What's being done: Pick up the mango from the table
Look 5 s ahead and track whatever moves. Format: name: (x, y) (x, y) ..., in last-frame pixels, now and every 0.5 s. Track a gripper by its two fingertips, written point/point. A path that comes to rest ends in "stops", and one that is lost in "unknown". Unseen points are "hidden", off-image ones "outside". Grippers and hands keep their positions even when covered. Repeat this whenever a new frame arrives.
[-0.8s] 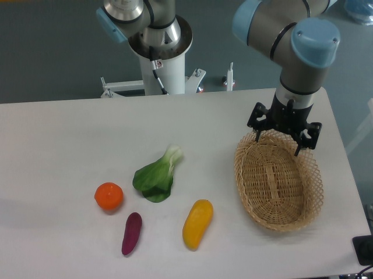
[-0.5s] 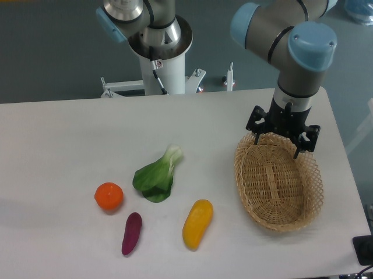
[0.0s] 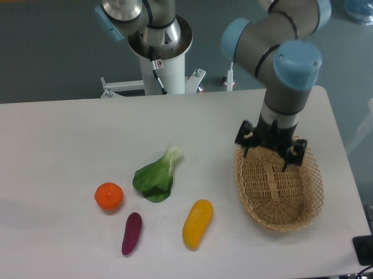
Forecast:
yellow mango: (198, 224) (198, 224) (198, 224) (198, 224) (198, 224) (199, 224) (199, 224) (229, 200) (249, 178) (256, 163) (256, 163)
black robot gripper: (245, 157)/(284, 171) (218, 192)/(256, 202) (196, 211)/(232, 220) (182, 213)/(217, 222) (180, 216)/(211, 224) (185, 217)/(211, 224) (190, 218)/(211, 224) (219, 192)/(242, 199) (239, 169)/(263, 177) (246, 154)/(270, 163) (246, 154)/(270, 163)

